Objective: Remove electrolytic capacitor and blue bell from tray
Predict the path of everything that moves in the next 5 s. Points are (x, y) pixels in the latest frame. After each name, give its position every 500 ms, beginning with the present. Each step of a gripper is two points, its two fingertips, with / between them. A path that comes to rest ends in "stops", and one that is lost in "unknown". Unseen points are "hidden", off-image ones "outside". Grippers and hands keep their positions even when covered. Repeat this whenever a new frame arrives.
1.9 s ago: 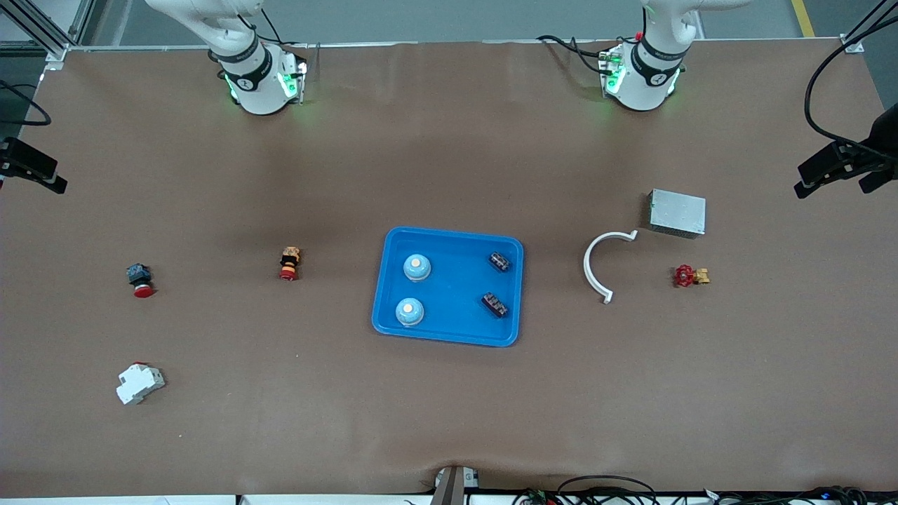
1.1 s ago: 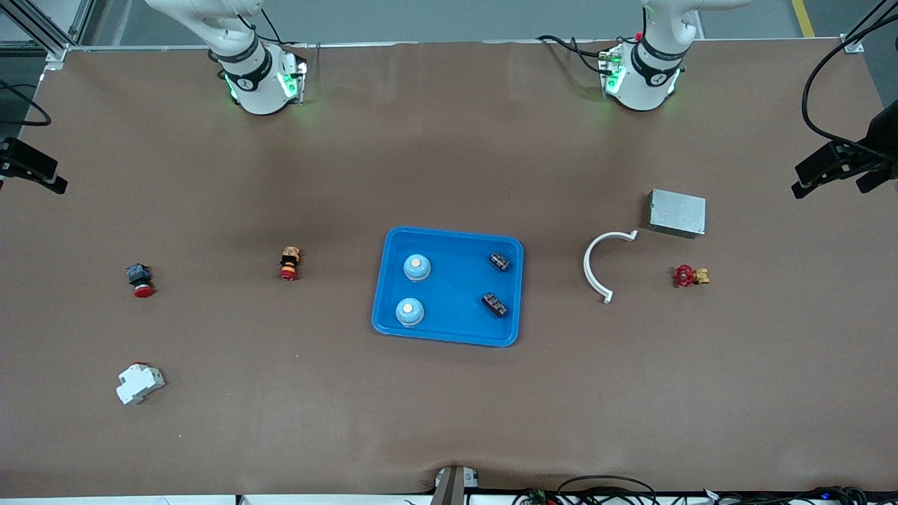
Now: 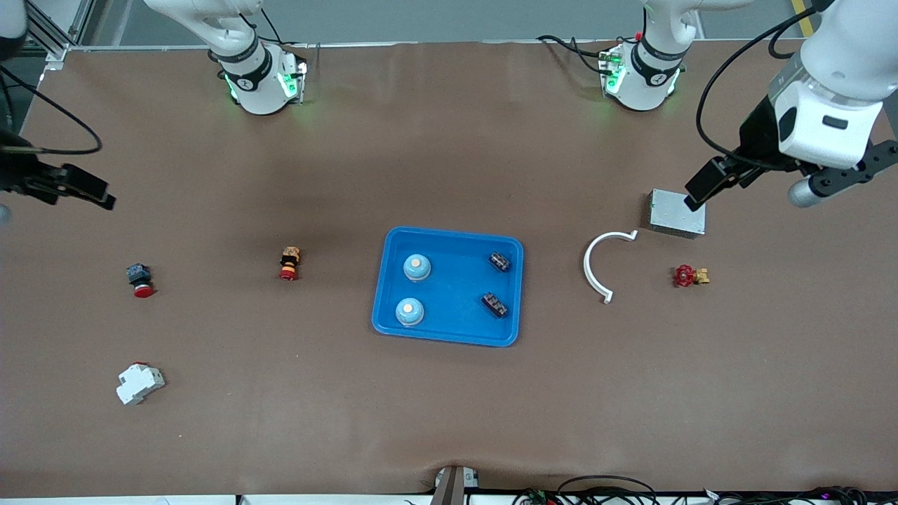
robot's left gripper: (691, 206)/(737, 185) (622, 232)/(662, 204) (543, 256)/(575, 225) (502, 277)/(527, 246) (498, 287)/(517, 254) (488, 281)/(507, 250) (486, 282)/(505, 252) (486, 284)/(504, 254) (488, 281)/(501, 260) (490, 278)/(496, 266) (496, 277)/(502, 266)
robot's right gripper: (59, 199)/(111, 204) (146, 212)/(194, 220) (254, 220)/(296, 232) (334, 241)/(372, 254) (386, 249)/(422, 262) (393, 256)/(428, 268) (397, 260)/(432, 271) (400, 258)/(434, 269) (408, 263)/(429, 270) (411, 263)/(431, 270) (409, 259)/(410, 260)

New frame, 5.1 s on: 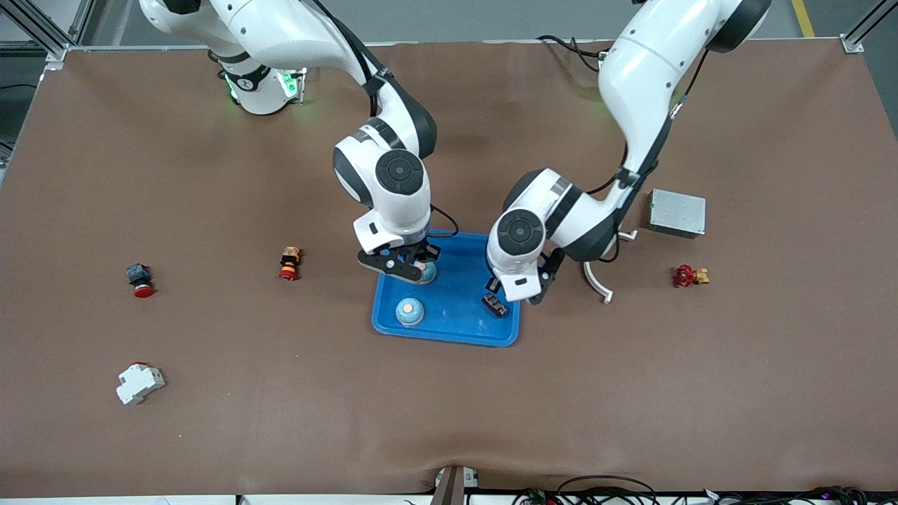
blue bell: (424, 271) (420, 268) hidden hidden hidden hidden hidden (254, 274) (242, 272) (233, 268) (234, 268)
robot's left gripper: (499, 277)/(506, 265) (536, 267)/(545, 255) (590, 253)/(602, 243) (640, 250)/(653, 243) (657, 269)/(670, 264) (662, 282)/(675, 277) (654, 287)/(666, 283) (648, 291)/(660, 287) (646, 292)/(659, 288) (644, 296)/(666, 289) (646, 287)/(681, 272)
robot's right gripper: (408, 259)/(412, 261) (404, 262)/(434, 272) (401, 265)/(435, 276) (403, 263)/(437, 274) (410, 265)/(435, 272) (406, 264)/(430, 271) (339, 269)/(368, 271) (250, 271)/(279, 266) (222, 270)/(249, 264) stops

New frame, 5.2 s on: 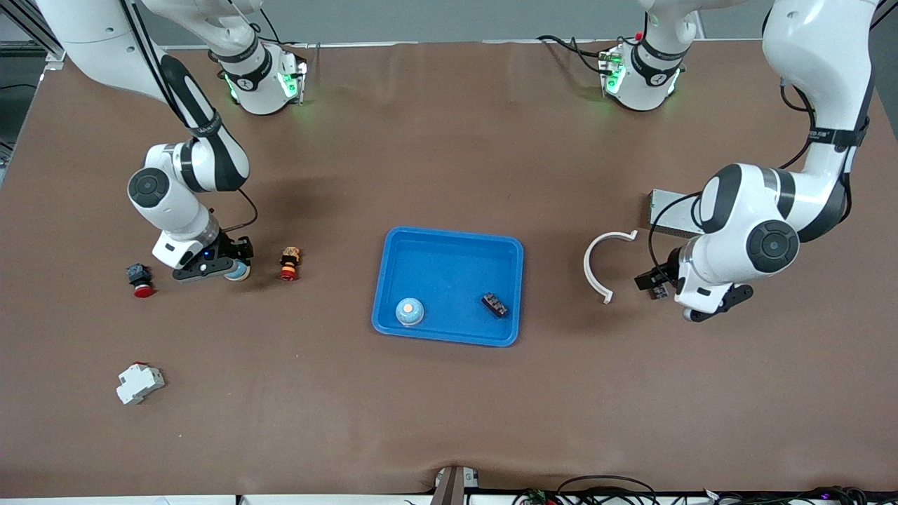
robot's left gripper: (642, 280)/(677, 262) (597, 263)/(631, 237) (538, 263)/(566, 232) (508, 297)/(529, 264) (496, 322)/(514, 290) (487, 327)/(505, 296) (482, 321)/(500, 291) (488, 323)/(506, 292) (484, 319)/(502, 290) (489, 312)/(496, 300) (497, 316)/(503, 305)
robot's right gripper: (221, 268)/(245, 263) (221, 271)/(247, 265) (221, 273)/(258, 265) (280, 259)/(320, 260) (338, 260)/(376, 268) (388, 273)/(424, 284) (387, 289)/(423, 302) (387, 302)/(421, 315) (388, 304)/(422, 317) (397, 306)/(419, 315) (397, 298)/(420, 308)

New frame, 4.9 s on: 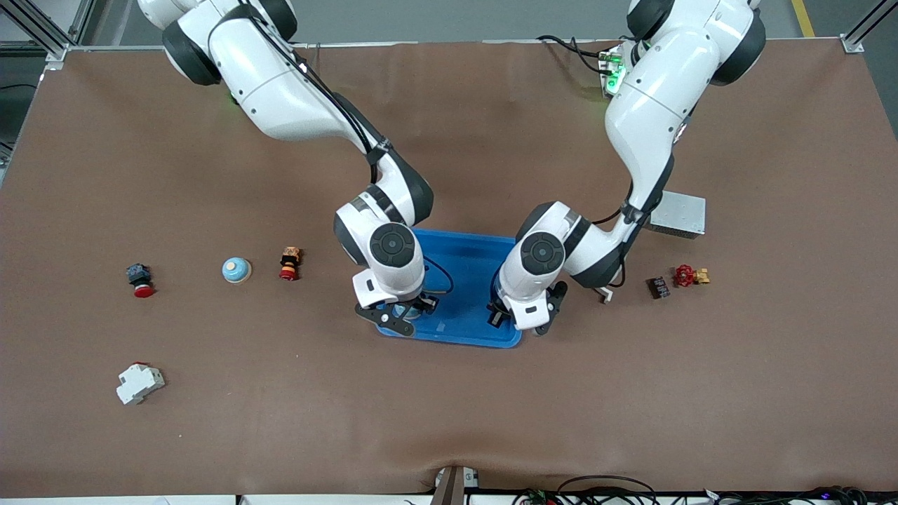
blue bell: (408, 309) (370, 318) (298, 339) (253, 343) (223, 342) (222, 335) (220, 328) stops
long dark electrolytic capacitor: hidden hidden hidden hidden (708, 277) (728, 282) (748, 286) (743, 287) (734, 289) (728, 290) (725, 290)
robot's left gripper: (495, 315)/(501, 304) (521, 318)/(526, 306) (569, 298)/(576, 285) (643, 278)/(653, 267) (710, 264)/(722, 256) (755, 267)/(768, 262) (744, 286)/(758, 282) (741, 284)/(755, 281) (730, 289)/(742, 287) (720, 291)/(732, 289) (716, 291)/(735, 288)
robot's right gripper: (397, 299)/(420, 309) (359, 310)/(385, 318) (282, 336)/(311, 339) (222, 349)/(250, 347) (209, 340)/(235, 336) (203, 331)/(228, 327) stops

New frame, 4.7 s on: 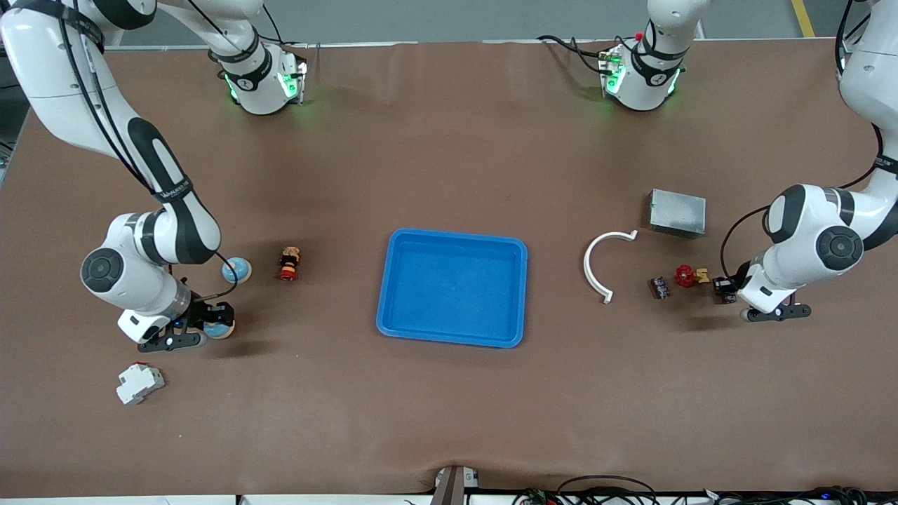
robot's left gripper: (719, 290)/(732, 289) (712, 291)/(743, 288) (722, 284)/(759, 278) (768, 244)/(809, 240) (795, 204)/(841, 200) (805, 182)/(856, 175) (814, 169)/(868, 161) (822, 162)/(877, 154) (836, 166)/(890, 155) (838, 169)/(891, 158) (848, 191)/(897, 177)
robot's right gripper: (203, 326)/(228, 323) (204, 326)/(228, 323) (205, 327)/(229, 323) (197, 327)/(232, 322) (181, 316)/(220, 311) (150, 269)/(197, 265) (104, 209)/(158, 206) (58, 165)/(118, 164) (41, 143)/(103, 144) (31, 132)/(92, 135) (19, 113)/(77, 116)

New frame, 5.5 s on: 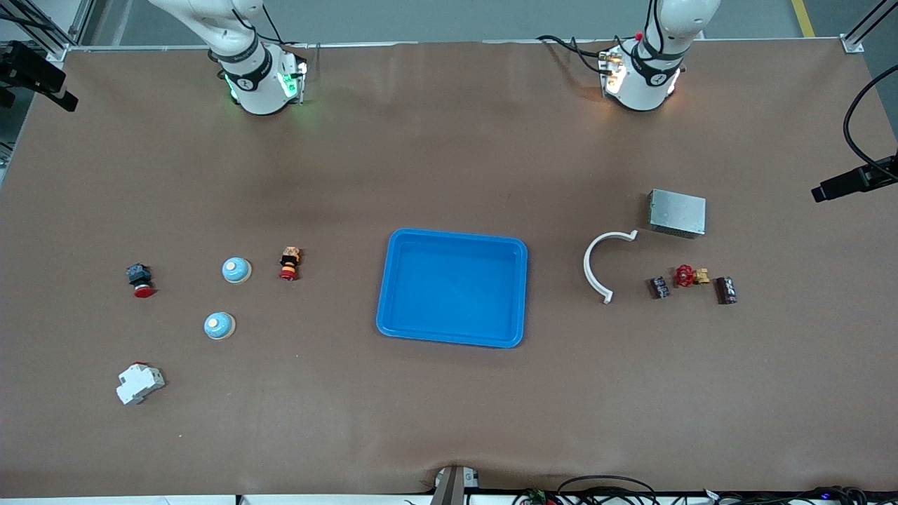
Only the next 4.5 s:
robot's left gripper: (816, 196)/(869, 180) (804, 201)/(856, 182) (802, 199)/(856, 178) (794, 199)/(848, 178) (799, 198)/(851, 176) (800, 194)/(852, 178) (795, 180)/(849, 169) (784, 177)/(840, 170) (779, 162)/(834, 157) (778, 162)/(833, 156)
robot's right gripper: (15, 103)/(74, 106) (16, 102)/(76, 105) (14, 104)/(74, 107) (9, 104)/(68, 105) (6, 104)/(65, 105) (8, 104)/(67, 105) (7, 104)/(67, 106) outside/(64, 110) stops

